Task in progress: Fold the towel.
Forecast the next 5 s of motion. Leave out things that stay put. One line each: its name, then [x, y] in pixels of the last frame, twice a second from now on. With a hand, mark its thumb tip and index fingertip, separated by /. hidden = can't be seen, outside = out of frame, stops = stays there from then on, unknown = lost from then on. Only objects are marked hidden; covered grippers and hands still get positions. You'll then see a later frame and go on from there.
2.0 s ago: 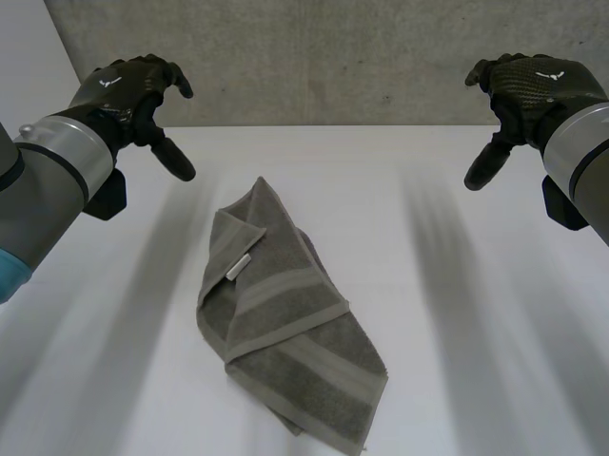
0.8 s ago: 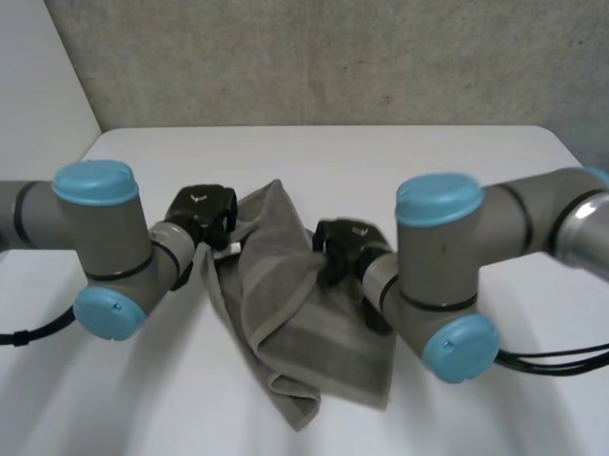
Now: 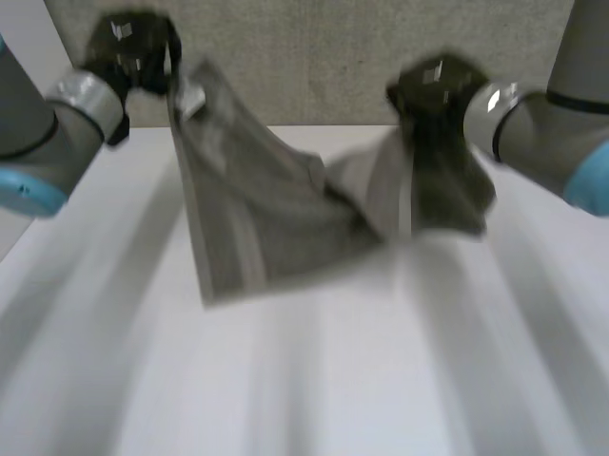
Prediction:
gray towel: [309, 202] [340, 125] [322, 202] [308, 228] [296, 232] [292, 200] [292, 131] [287, 114] [285, 185] [297, 209] [305, 216]
left robot hand: [166, 90]/[175, 75] [197, 136]/[208, 118] [186, 203]/[195, 190] [156, 206]/[163, 194] [131, 192]/[137, 182] [93, 138]/[96, 123] [44, 53]/[41, 31] [56, 69]/[56, 50] [100, 164]/[105, 151] [88, 185]/[95, 173] [83, 177]/[90, 160]
right robot hand: [411, 133]/[396, 107] [403, 182]/[383, 154] [429, 274]/[403, 220] [408, 293]/[395, 235] [395, 258]/[390, 215] [463, 158]/[449, 137] [550, 87]/[529, 69] outside [433, 242]/[411, 213] [475, 213]/[451, 187] [491, 197]/[465, 171]

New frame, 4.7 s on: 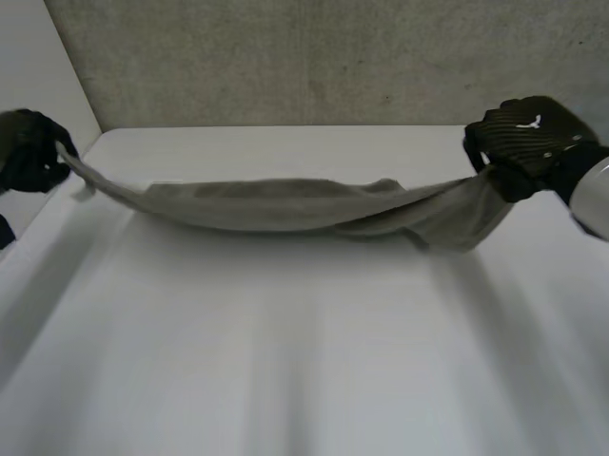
gray towel: [304, 207] [306, 222] [307, 237] [307, 249] stops
left robot hand: [67, 171]/[74, 158] [94, 181]/[100, 161] [122, 191]/[126, 164] [143, 206]/[146, 176] [140, 244]/[142, 217] [122, 266]/[127, 249] [95, 273]/[103, 264] [96, 272]/[103, 258] [154, 219]/[159, 187] [150, 218]/[156, 209] [136, 248]/[142, 220]
right robot hand: [504, 196]/[479, 171] [482, 197]/[456, 171] [460, 198]/[433, 171] [447, 209]/[418, 176] [467, 259]/[433, 202] [478, 292]/[442, 220] [475, 295]/[439, 223] [472, 298]/[436, 227] [469, 307]/[433, 237] [472, 310]/[435, 239] [469, 313]/[432, 243]

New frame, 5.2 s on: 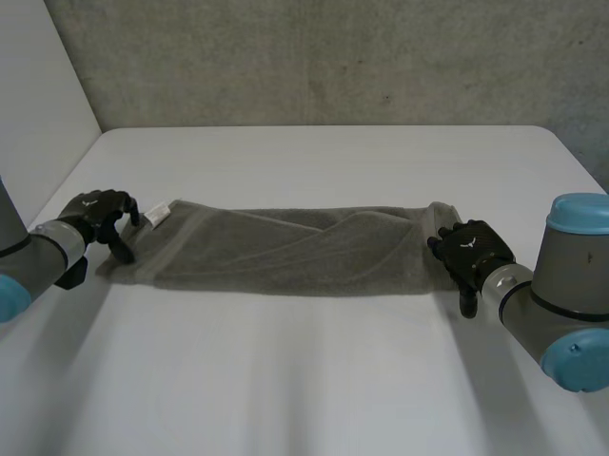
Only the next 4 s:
gray towel: [304, 250] [304, 250] [304, 250] [304, 250] [318, 251] [384, 257] [341, 263] [308, 267] [314, 264]
left robot hand: [130, 260]/[136, 224] [116, 263]/[124, 253] [85, 280]/[93, 272] [135, 260]/[143, 231] [163, 246]/[166, 201] [162, 249]/[164, 203] [165, 251]/[167, 205] [169, 253]/[171, 207] [174, 256]/[177, 210]
right robot hand: [468, 314]/[431, 244] [468, 314]/[431, 244] [473, 297]/[440, 225] [481, 283]/[455, 222] [498, 265]/[482, 237] [603, 200]/[590, 177] [479, 242]/[456, 204] [389, 281]/[360, 233] [425, 301]/[405, 262]

